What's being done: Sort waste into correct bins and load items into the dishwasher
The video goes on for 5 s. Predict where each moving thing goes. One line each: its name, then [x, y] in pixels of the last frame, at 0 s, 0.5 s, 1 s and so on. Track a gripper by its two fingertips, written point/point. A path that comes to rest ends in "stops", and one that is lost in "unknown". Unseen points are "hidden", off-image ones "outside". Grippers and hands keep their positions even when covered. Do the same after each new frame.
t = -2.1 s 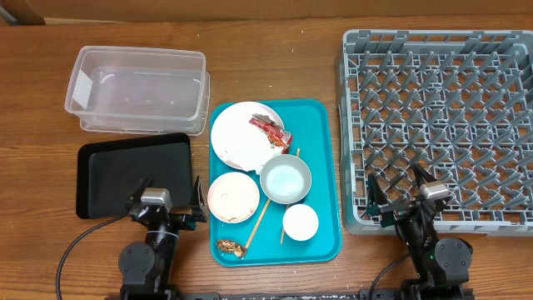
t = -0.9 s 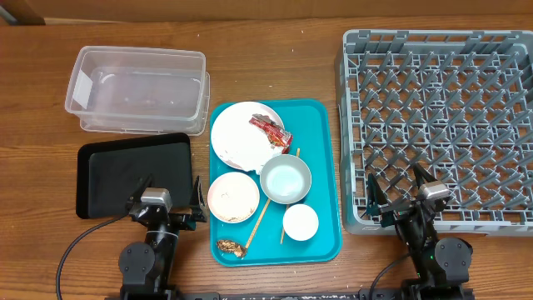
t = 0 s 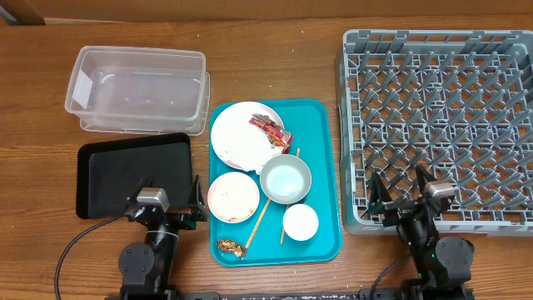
crumpled white napkin: [248, 150] [248, 150] [248, 150] [248, 150] [248, 151] [249, 153] [204, 121] [162, 96] hidden [172, 102] [172, 102]
crumpled white napkin: [236, 142] [236, 142] [236, 142] [236, 142] [236, 142] [236, 142] [236, 144] [236, 145] [236, 145] [236, 145] [225, 126]
robot's left gripper: [155, 176]/[197, 177] [148, 167]/[193, 163] [151, 159]/[195, 151] [197, 126]/[236, 124] [228, 143]/[251, 146] [234, 149]/[234, 149] [185, 86]/[185, 86] [133, 89]/[168, 81] [206, 119]/[241, 121] [216, 143]/[247, 146] [231, 151]/[231, 151]
robot's right gripper: [375, 176]/[419, 169] [386, 166]/[433, 167] [386, 156]/[434, 159] [388, 159]/[435, 163] [387, 160]/[435, 164] [387, 161]/[435, 165] [387, 162]/[435, 166] stops

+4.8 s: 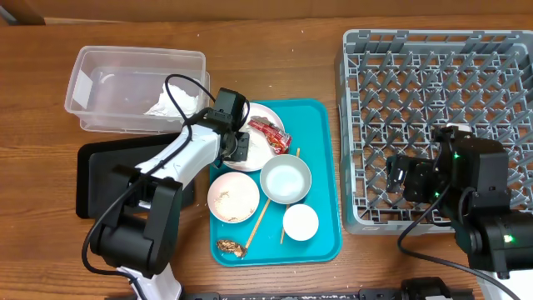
crumpled white napkin: [236, 146] [207, 96] [184, 92] [177, 102] [177, 102] [177, 102] [177, 102] [177, 102] hidden [177, 102] [177, 102]
red wrapper: [271, 133] [270, 134] [270, 134] [270, 134] [270, 135] [246, 123] [177, 113] hidden [142, 109] stops
white cup: [301, 222] [301, 222] [301, 222] [301, 222] [301, 222] [301, 222] [301, 222] [301, 222] [301, 222] [301, 221] [300, 210]
robot's left gripper: [230, 150]/[235, 150] [217, 111]/[218, 111] [138, 85]/[160, 79] [220, 106]/[251, 97] [263, 137]/[284, 126] [256, 127]/[256, 127] [165, 89]/[165, 89] [143, 110]/[167, 100] [228, 150]/[253, 151] [275, 200]/[296, 210] [285, 214]/[285, 214]

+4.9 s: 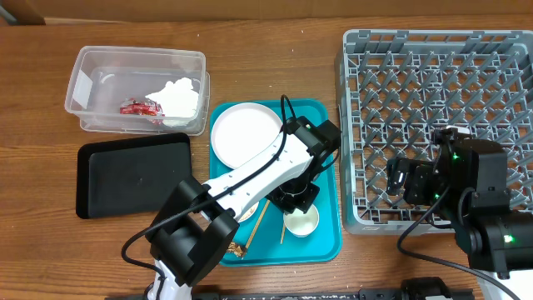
white cup: [301, 219] [299, 173] [314, 124] [316, 114] [328, 121] [329, 122] [342, 125] [439, 136] [498, 164] [498, 176] hidden
robot's left gripper: [287, 213]/[287, 213] [285, 167]/[285, 167] [296, 116]/[296, 116] [297, 116]/[297, 116] [309, 125]/[309, 125] [309, 123]/[309, 123] [269, 132]/[287, 128] [151, 126]/[181, 118] [147, 128]/[177, 120] stops
robot's right gripper: [388, 168]/[436, 172] [404, 155]/[453, 166] [336, 142]/[358, 125] [337, 145]/[339, 111] [335, 139]/[338, 109] [337, 134]/[336, 115] [335, 130]/[342, 123] [452, 116]/[474, 129] [511, 165]/[531, 187] [502, 156]/[526, 185] [494, 138]/[516, 165]

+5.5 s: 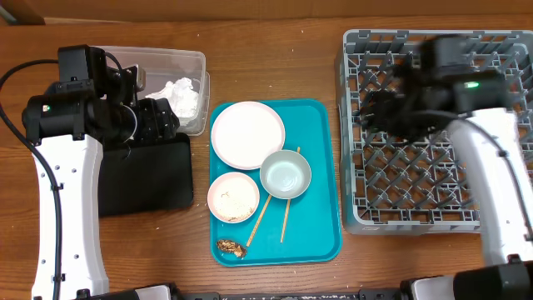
grey bowl: [286, 174] [286, 174] [289, 173] [295, 153] [362, 91] hidden hidden hidden [489, 82] [483, 83] [480, 83]
robot's right gripper: [352, 123]/[381, 128] [301, 157]/[326, 155] [309, 167]/[323, 166] [317, 169]/[317, 169] [401, 83]/[402, 83] outside outside [528, 105]/outside [487, 107]/[506, 114] [407, 100]/[435, 116] [299, 166]/[327, 168]

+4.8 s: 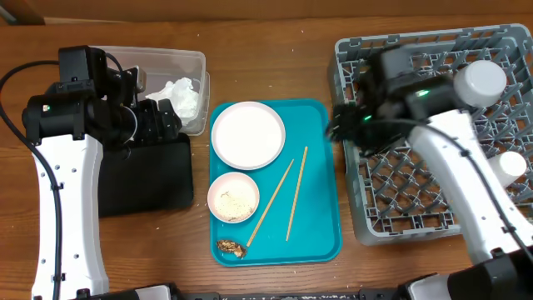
wooden chopstick: [297, 193] [297, 193] [298, 193] [312, 185] [355, 153] [365, 177] hidden hidden hidden hidden hidden
wooden chopstick: [270, 203] [270, 203] [270, 203] [270, 203] [270, 203] [270, 203] [270, 203] [270, 204] [272, 204] [299, 197] [367, 150]
robot's right gripper: [325, 138]/[354, 143] [286, 196]/[313, 196] [298, 201]/[306, 201] [309, 192]/[309, 192] [363, 160]/[363, 160] [359, 174]/[374, 170] [318, 142]/[341, 142] [276, 185]/[298, 186] [278, 192]/[290, 194] [300, 190]/[300, 190] [370, 137]/[370, 137]

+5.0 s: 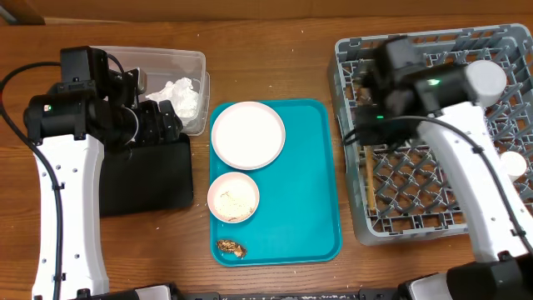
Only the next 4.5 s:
wooden chopstick: [367, 150] [378, 167] [372, 179] stops
pink bowl: [233, 197] [233, 197] [233, 197] [234, 196] [236, 192] [234, 191] [213, 184] [172, 163] [164, 158] [157, 153]
white rice: [233, 203] [233, 203] [233, 203] [234, 201] [236, 197] [234, 196] [212, 189] [172, 171] [169, 177] [167, 182]
robot's left gripper: [147, 136]/[182, 125] [203, 161]/[238, 152] [236, 183]/[268, 181] [248, 192]/[276, 194] [261, 196]/[263, 196] [257, 198]/[257, 199] [236, 186]/[237, 186] [188, 155]/[188, 155] [176, 150]/[176, 150] [148, 149]/[148, 149]
robot's right gripper: [370, 137]/[370, 137] [381, 157]/[381, 157] [375, 158]/[390, 155] [394, 142]/[410, 142] stops

